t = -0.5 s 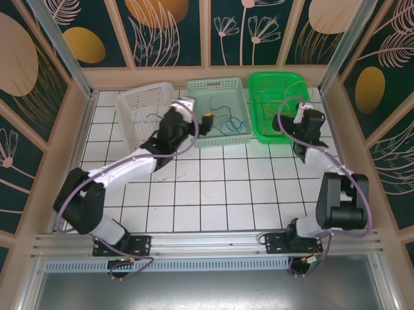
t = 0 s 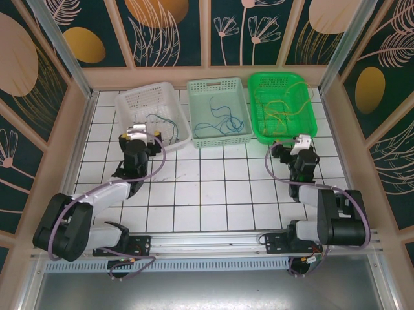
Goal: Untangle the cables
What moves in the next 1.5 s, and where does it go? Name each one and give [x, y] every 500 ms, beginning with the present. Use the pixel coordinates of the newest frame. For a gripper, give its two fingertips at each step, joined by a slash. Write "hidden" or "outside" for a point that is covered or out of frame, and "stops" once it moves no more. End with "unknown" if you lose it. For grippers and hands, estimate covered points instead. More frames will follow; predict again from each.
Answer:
robot's left gripper: [130, 133]/[154, 132] [109, 144]/[133, 141] [111, 139]/[134, 137] [111, 139]/[134, 137]

